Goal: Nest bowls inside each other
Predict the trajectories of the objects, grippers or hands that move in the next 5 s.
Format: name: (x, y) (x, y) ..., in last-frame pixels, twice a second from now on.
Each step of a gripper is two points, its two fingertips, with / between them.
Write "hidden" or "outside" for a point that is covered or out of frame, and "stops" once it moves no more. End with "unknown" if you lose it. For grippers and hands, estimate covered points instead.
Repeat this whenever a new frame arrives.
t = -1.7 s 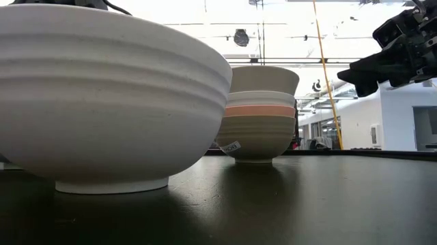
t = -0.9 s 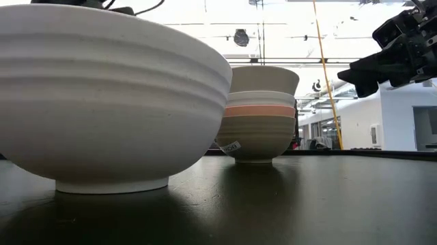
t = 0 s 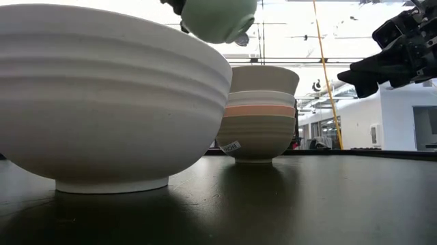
pale green bowl: (219, 10) (237, 28) (242, 46) (239, 45) (238, 63) (236, 83) (234, 82) (235, 81) (229, 80) (226, 78) (224, 79)
tan bowl with sticker: (254, 138) (254, 138) (254, 138) (254, 138) (248, 138) (239, 137) (236, 137) (237, 137) (231, 137) stops
pink bowl: (254, 128) (254, 128) (254, 128) (254, 128) (248, 128) (239, 127) (236, 127) (237, 127) (231, 127) stops
white ribbed bowl: (254, 116) (254, 116) (254, 116) (254, 116) (248, 116) (239, 115) (236, 115) (236, 114) (230, 114) stops
smooth beige bowl: (254, 96) (254, 96) (254, 96) (254, 96) (247, 95) (238, 94) (236, 92) (236, 91) (230, 91) stops
left gripper: (195, 27)/(201, 21) (215, 45)/(220, 40) (219, 58)/(225, 53) (215, 56)/(221, 51) (215, 68)/(221, 64) (215, 81)/(221, 78) (214, 79)/(221, 77) (214, 78)/(221, 75) (208, 78)/(220, 75) (203, 79)/(223, 76) (205, 71)/(228, 69)

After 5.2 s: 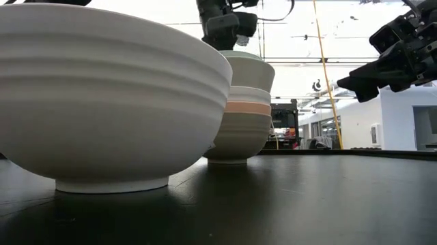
left gripper: (207, 65)/(230, 64) (212, 30)/(238, 37) (191, 22)/(205, 23) (164, 20)/(162, 13) (153, 22)/(140, 27) (127, 68)/(117, 68) (119, 87)/(110, 86) (116, 93)/(109, 92) (115, 97)/(108, 96) stops
right gripper: (360, 101)/(337, 83) (360, 102)/(338, 82) (360, 101)/(339, 79) (360, 99)/(340, 76) (360, 97)/(341, 73) (360, 97)/(341, 74) (359, 95)/(340, 70) (357, 90)/(340, 64) (356, 88)/(339, 60) outside outside

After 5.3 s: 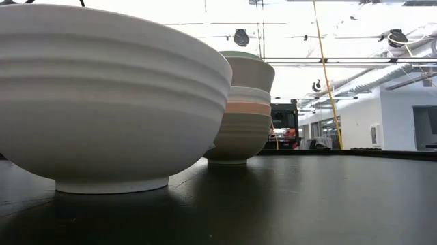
white ribbed bowl: (100, 97) (100, 97) (100, 97) (100, 97) (100, 97) (100, 97) (100, 97) (101, 96) (110, 99) (122, 104) (132, 102)
right gripper: outside outside outside (243, 16)/(234, 0) (242, 39)/(221, 22) (223, 38)/(197, 28) (233, 40)/(192, 53) (233, 83)/(182, 71) (214, 91)/(176, 75) (191, 88)/(173, 77) (173, 79)/(169, 71)

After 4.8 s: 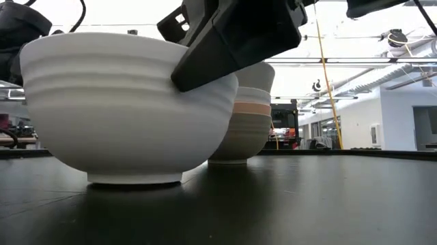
white ribbed bowl: (129, 106) hidden hidden (249, 0) (275, 0) (283, 3) (279, 8) (275, 14) (259, 23) (234, 34) (228, 42)
left gripper: (113, 99)/(109, 97) (113, 99)/(109, 97) (114, 99)/(110, 97) (114, 99)/(110, 97) (114, 99)/(110, 97) (114, 99)/(110, 97) (114, 99)/(110, 97) (115, 99)/(111, 97) (114, 102)/(110, 99) (114, 106)/(110, 104) (113, 109)/(109, 107)
right gripper: (177, 86)/(171, 78) outside outside outside outside outside outside (295, 0)/(290, 0) (275, 6)/(273, 6) (242, 15)/(244, 15) (232, 23)/(235, 23)

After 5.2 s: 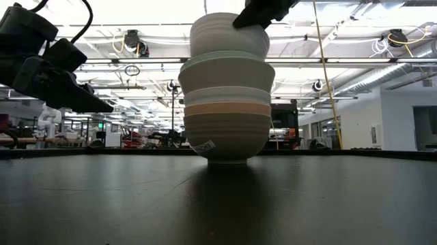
pale green bowl: (223, 80) (228, 80) (226, 83) (224, 86) (230, 88) (225, 88) stops
white ribbed bowl: (229, 45) (234, 59) (226, 71) (225, 74) (231, 76) (225, 76) stops
right gripper: (234, 25)/(236, 25) (240, 39)/(240, 38) (231, 54)/(232, 52) (229, 59)/(231, 56) (234, 61)/(235, 59) (225, 62)/(227, 59) (223, 61)/(226, 58) (218, 59)/(224, 56) (218, 60)/(226, 56) (219, 60)/(228, 56) (221, 59)/(230, 56)

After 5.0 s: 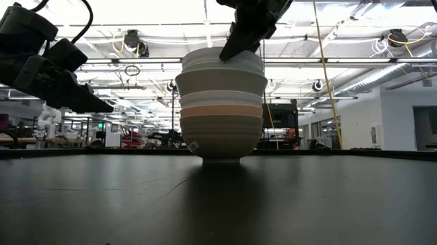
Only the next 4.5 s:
left gripper: (113, 110)/(109, 108) (113, 110)/(109, 108) (113, 110)/(109, 108) (114, 110)/(110, 107) (115, 107)/(111, 105) (116, 106)/(112, 103) (117, 99)/(113, 97) (122, 92)/(118, 90) (123, 96)/(119, 94) (121, 103)/(117, 100)
right gripper: (221, 59)/(230, 56) (217, 52)/(229, 49) (268, 21)/(248, 15) (310, 26)/(288, 21) (345, 57)/(327, 51) (362, 81)/(342, 68) (361, 95)/(341, 76) (357, 105)/(333, 86) (350, 103)/(326, 81) (351, 103)/(328, 83)

